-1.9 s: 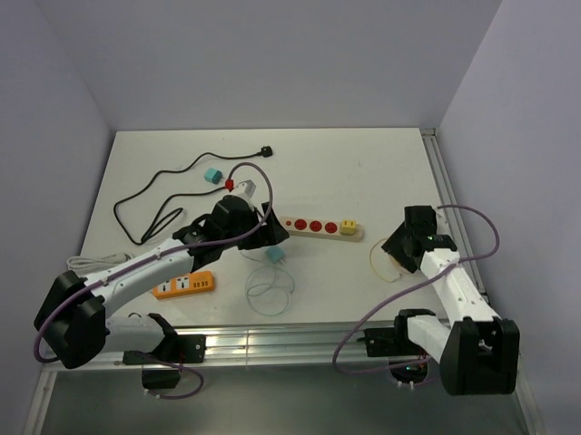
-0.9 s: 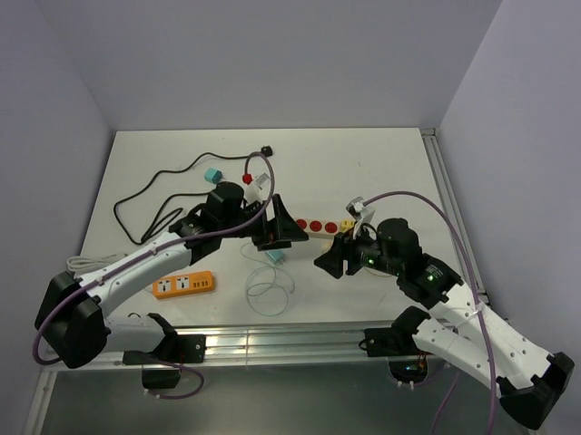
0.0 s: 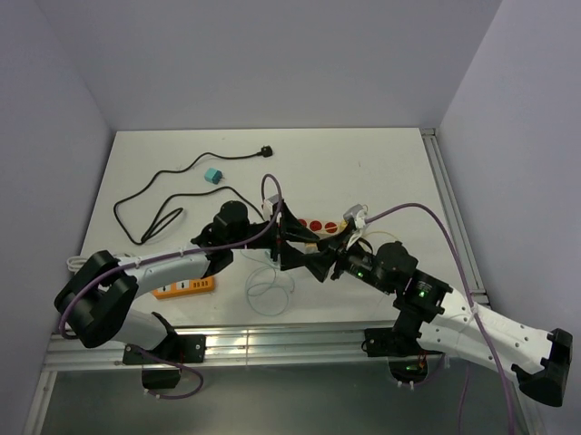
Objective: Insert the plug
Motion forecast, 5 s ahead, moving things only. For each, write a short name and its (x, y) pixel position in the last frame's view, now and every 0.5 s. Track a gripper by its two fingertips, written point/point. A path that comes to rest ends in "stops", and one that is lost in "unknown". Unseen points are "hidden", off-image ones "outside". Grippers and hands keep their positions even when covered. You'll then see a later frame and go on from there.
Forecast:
yellow charger plug with cable: (311, 251) (309, 256) (294, 248) (292, 269) (297, 274) (302, 276) (304, 274) (310, 270) (310, 266) (303, 263) (298, 262)
robot's left gripper: (314, 261)/(319, 240) (314, 259)/(317, 246) (296, 245)/(303, 240) (299, 260)/(302, 267) (305, 266)/(306, 279) (311, 268)/(312, 281) (309, 265)/(312, 277) (294, 261)/(299, 280) (297, 254)/(302, 278) (303, 254)/(310, 280) (306, 261)/(310, 273)
robot's right gripper: (298, 256)/(310, 243) (296, 260)/(309, 248) (317, 265)/(336, 248) (312, 249)/(328, 239) (303, 264)/(308, 259) (299, 253)/(305, 249) (301, 246)/(301, 246) (315, 240)/(315, 240) (313, 235)/(313, 235) (309, 233)/(309, 233) (310, 237)/(312, 237)

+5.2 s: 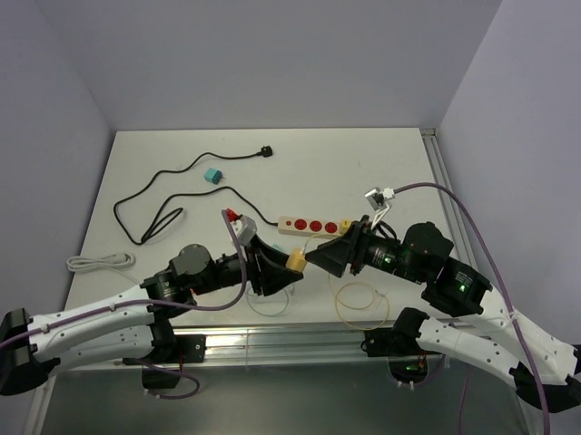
yellow charger plug with cable: (296, 262) (278, 260) (271, 279) (266, 294) (265, 295) (265, 295) (264, 296) (263, 298) (263, 296) (261, 287) (290, 251)
robot's left gripper: (297, 260)/(302, 271) (287, 259)/(289, 266) (277, 290)/(272, 298) (269, 297)/(262, 306) (270, 298)/(262, 307) (269, 299)/(262, 307) (268, 300)/(260, 309) (267, 303)/(259, 311) (268, 302)/(260, 311) (271, 270)/(269, 288) (210, 235)/(233, 238)
robot's right gripper: (304, 254)/(316, 247) (318, 271)/(328, 244) (289, 271)/(286, 239) (292, 298)/(275, 269) (275, 296)/(259, 275) (271, 307)/(256, 289) (267, 305)/(255, 291) (266, 309)/(254, 295) (266, 308)/(255, 294) (261, 295)/(255, 280) (290, 256)/(293, 243)

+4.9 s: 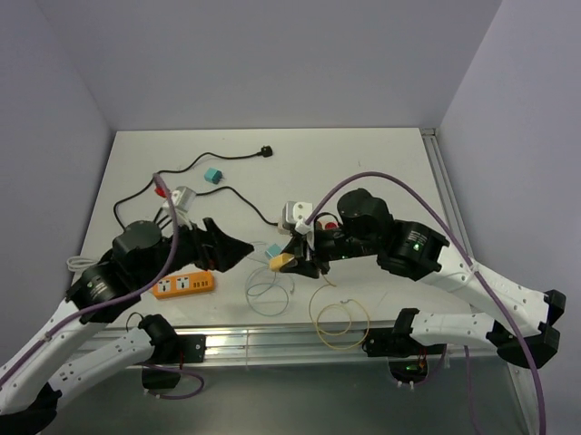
yellow charger plug with cable: (282, 263) hidden hidden (328, 220) (328, 220) (330, 219) (333, 220) (333, 222) stops
robot's left gripper: (229, 240)/(252, 245) (198, 235)/(221, 238) (205, 236)/(228, 240) (210, 236)/(234, 240) (212, 238)/(236, 242) stops
robot's right gripper: (280, 268)/(281, 254) (306, 223)/(310, 213) (314, 216)/(317, 207) (319, 225)/(322, 217) (324, 228)/(328, 220) (324, 227)/(328, 219) (327, 223)/(331, 215) (329, 228)/(332, 220) stops

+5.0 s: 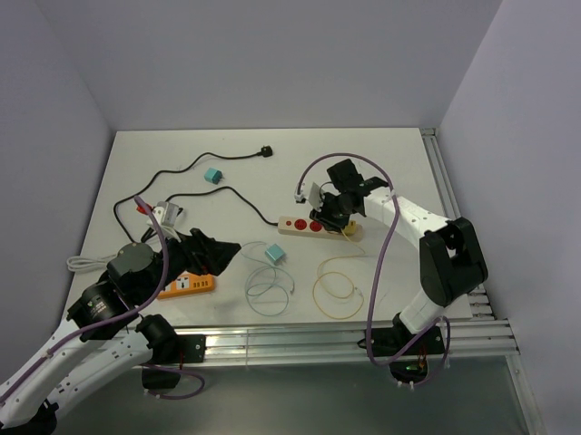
robot's right gripper: (327, 229)/(330, 220) (326, 228)/(328, 219) (326, 229)/(328, 220) (326, 230)/(328, 221) (330, 230)/(332, 221) (329, 230)/(330, 222) (329, 231)/(331, 223) (329, 234)/(333, 220) (327, 228)/(336, 201) (330, 233)/(337, 210) (333, 227)/(335, 220)

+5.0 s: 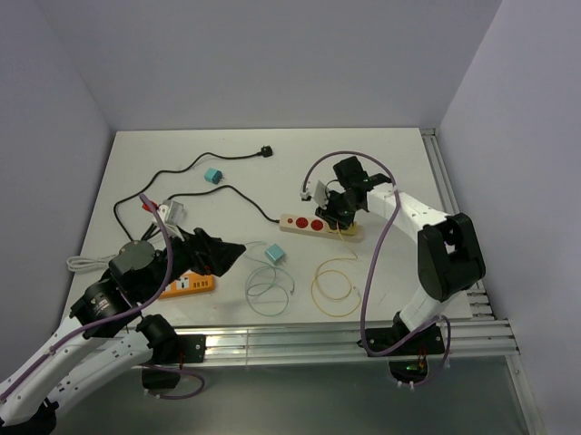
robot's left gripper: (221, 239)/(244, 245) (221, 241)/(243, 246) (221, 241)/(244, 247) (225, 241)/(248, 247) (230, 243)/(255, 247) (232, 240)/(256, 244) (240, 242)/(266, 246) (218, 229)/(240, 229) (210, 232)/(233, 232) (212, 234)/(234, 233) (217, 235)/(240, 235)
robot's right gripper: (332, 228)/(334, 220) (332, 232)/(334, 224) (332, 232)/(334, 224) (328, 250)/(335, 224) (330, 232)/(342, 205) (312, 233)/(326, 207) (305, 176)/(334, 163) (285, 210)/(309, 198) (263, 248)/(279, 238) (264, 257)/(279, 247) (269, 247)/(280, 240)

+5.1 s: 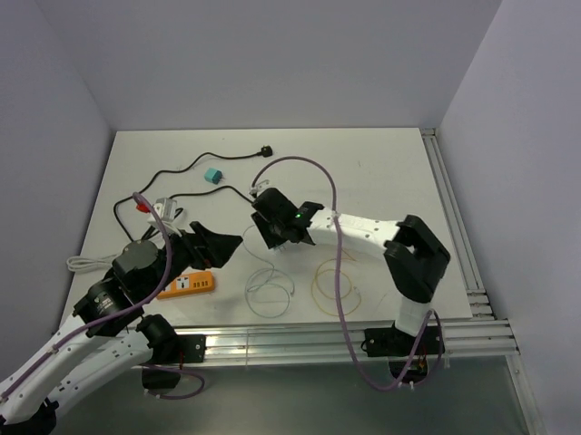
teal charger plug with cable: (276, 242) (271, 228) (270, 235) (269, 233) (268, 230) (266, 228) (264, 228) (262, 244) (263, 260) (263, 261) (276, 215)
robot's left gripper: (218, 236)/(240, 236) (248, 233)/(267, 241) (268, 233)/(277, 251) (257, 229)/(268, 242) (257, 231)/(270, 238) (257, 230)/(272, 237) (263, 231)/(269, 234) (261, 247)/(266, 251) (267, 263)/(268, 270) (265, 260)/(270, 279) (223, 238)/(243, 249)
robot's right gripper: (269, 239)/(281, 232) (264, 218)/(279, 215) (259, 228)/(273, 229) (263, 221)/(275, 223) (263, 217)/(274, 221) (261, 220)/(272, 224) (260, 222)/(271, 226) (271, 230)/(295, 217) (266, 269)/(270, 255) (266, 272)/(267, 263) (280, 209)/(286, 201)

